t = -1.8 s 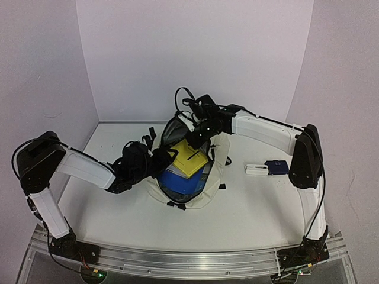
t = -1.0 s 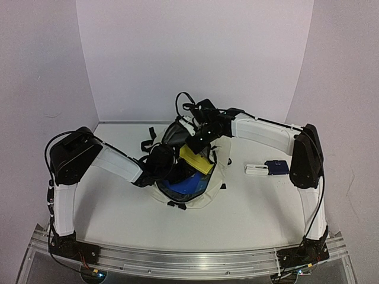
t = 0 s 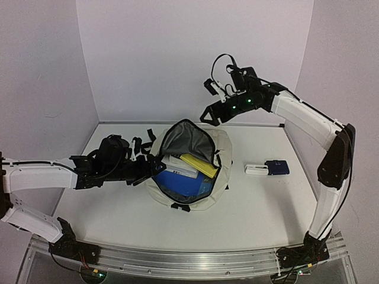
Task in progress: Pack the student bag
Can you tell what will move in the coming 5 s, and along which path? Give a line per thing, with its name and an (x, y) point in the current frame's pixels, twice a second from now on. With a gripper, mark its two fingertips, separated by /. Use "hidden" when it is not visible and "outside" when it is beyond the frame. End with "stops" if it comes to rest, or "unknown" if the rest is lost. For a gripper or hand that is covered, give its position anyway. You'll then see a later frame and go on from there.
cream backpack: (189, 166) (189, 166) (189, 166) (187, 169) (185, 168) (183, 167) (182, 167) (178, 167) (176, 168) stops
robot's left gripper: (152, 174)/(165, 167) (142, 178)/(157, 171) (133, 183)/(146, 174) (129, 182)/(142, 172) (138, 190)/(149, 182) (138, 180)/(141, 178) (135, 173)/(135, 173) (131, 173)/(131, 173) (122, 170)/(126, 167) (137, 148)/(147, 144) (181, 163)/(191, 163)
robot's right gripper: (196, 124)/(207, 117) (197, 148)/(201, 145) (192, 149)/(192, 149) (186, 206)/(188, 198) (208, 154)/(216, 148) (201, 166)/(205, 162) (169, 188)/(171, 185) (171, 192)/(175, 186) (172, 192)/(178, 180) (213, 142)/(221, 142) (207, 158)/(215, 160)

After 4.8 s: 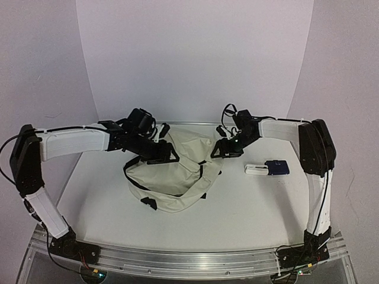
robot's left gripper: (168, 161)/(179, 160) (192, 166)/(201, 166) (200, 167)/(208, 167) (202, 168)/(208, 168) (200, 172)/(208, 172) (196, 182)/(204, 183) (199, 177)/(206, 178) (202, 172)/(208, 173) (201, 169)/(208, 169) (200, 166)/(207, 166) (198, 164)/(205, 163)
robot's right gripper: (209, 157)/(218, 158) (207, 161)/(213, 164) (207, 164)/(213, 167) (207, 165)/(212, 168) (207, 168)/(214, 171) (208, 171)/(215, 174) (208, 172)/(216, 177) (210, 176)/(218, 180) (209, 169)/(216, 174) (209, 167)/(216, 171) (208, 166)/(211, 169)

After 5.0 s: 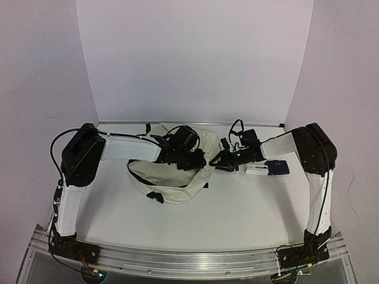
robot's left gripper: (198, 164)/(205, 163) (201, 162)/(206, 161) (203, 160)/(203, 160) (204, 161)/(208, 161) (201, 163)/(208, 162) (201, 163)/(202, 163) (197, 164)/(197, 164) (181, 178)/(181, 178) (193, 172)/(193, 172) (189, 170)/(189, 170) (188, 169)/(188, 169)
robot's right gripper: (208, 166)/(211, 169) (209, 167)/(209, 167) (209, 168)/(209, 168) (209, 168)/(209, 168) (208, 168)/(208, 168) (208, 169)/(208, 169) (209, 168)/(209, 168) (213, 162)/(213, 162) (212, 148)/(220, 151) (194, 181)/(201, 176) (192, 186)/(198, 174)

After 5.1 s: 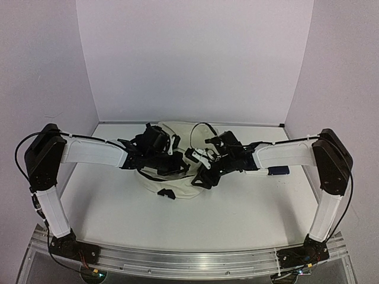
cream backpack: (179, 159) (181, 160) (185, 161) (185, 160) (186, 162) (187, 165) stops
robot's left gripper: (188, 168)/(188, 168) (178, 171)/(178, 171) (165, 168)/(165, 168) (168, 168)/(168, 168) (163, 170)/(163, 170) (148, 167)/(148, 167) (152, 168)/(152, 168) (148, 169)/(148, 169) (151, 157)/(151, 157) (137, 157)/(146, 152) (141, 184)/(156, 178)
robot's right gripper: (190, 188)/(195, 176) (196, 182)/(196, 182) (211, 176)/(213, 168) (176, 181)/(179, 168) (181, 187)/(181, 187) (196, 197)/(198, 188) (165, 192)/(167, 180) (168, 192)/(168, 192) (175, 201)/(175, 201) (172, 189)/(175, 178) (212, 147)/(223, 144)

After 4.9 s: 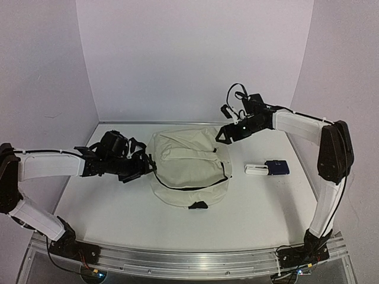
cream backpack: (189, 167) (184, 169) (176, 170) (176, 171) (180, 173) (182, 183) (182, 187) stops
robot's left gripper: (140, 174)/(155, 167) (149, 186)/(154, 184) (139, 164)/(145, 161) (122, 165)/(137, 158) (129, 192)/(136, 189) (138, 163)/(143, 159) (125, 159)/(139, 152) (120, 162)/(134, 155) (116, 159)/(130, 153) (126, 164)/(138, 156) (124, 167)/(136, 159)
robot's right gripper: (212, 142)/(222, 139) (209, 162)/(217, 161) (182, 214)/(186, 207) (193, 159)/(200, 152) (194, 172)/(200, 166) (194, 209)/(197, 199) (189, 195)/(192, 185) (190, 199)/(193, 188) (188, 203)/(191, 192) (181, 196)/(184, 185) (167, 218)/(169, 209)

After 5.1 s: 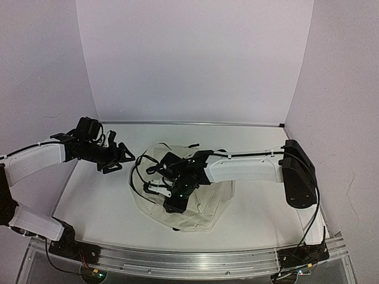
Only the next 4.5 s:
robot's left gripper: (122, 167)/(134, 158) (115, 157)/(128, 149) (119, 159)/(131, 151) (119, 162)/(131, 154) (119, 162)/(131, 154) (126, 185)/(139, 176) (135, 197)/(145, 190) (137, 194)/(137, 194) (131, 178)/(143, 174) (154, 179)/(167, 178)
robot's right gripper: (167, 217)/(169, 208) (167, 208)/(170, 201) (168, 205)/(168, 205) (168, 208)/(172, 200) (171, 207)/(172, 205) (167, 196)/(167, 196) (169, 188)/(169, 188) (182, 172)/(182, 172) (174, 173)/(174, 173) (172, 169)/(172, 169)

